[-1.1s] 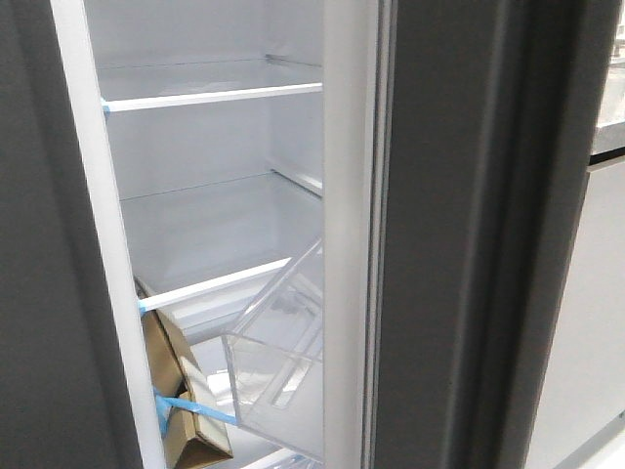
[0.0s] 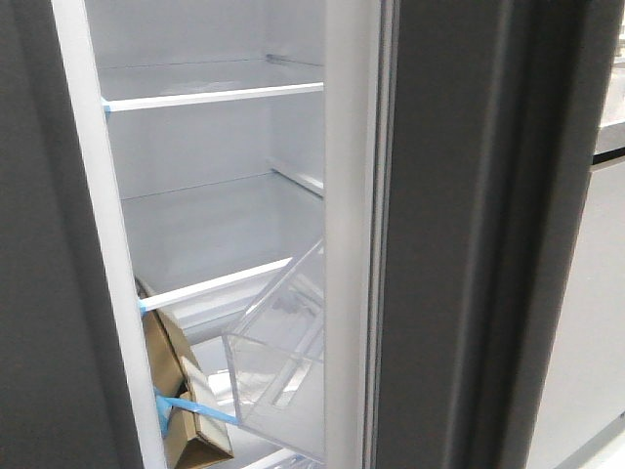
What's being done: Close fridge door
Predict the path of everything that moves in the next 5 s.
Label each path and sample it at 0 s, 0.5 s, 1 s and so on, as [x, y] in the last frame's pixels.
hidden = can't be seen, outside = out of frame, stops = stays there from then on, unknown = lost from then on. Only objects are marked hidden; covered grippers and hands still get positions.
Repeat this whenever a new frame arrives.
dark gray fridge door: [453, 230] [423, 230] [375, 230] [338, 230] [313, 230] [307, 230] stops

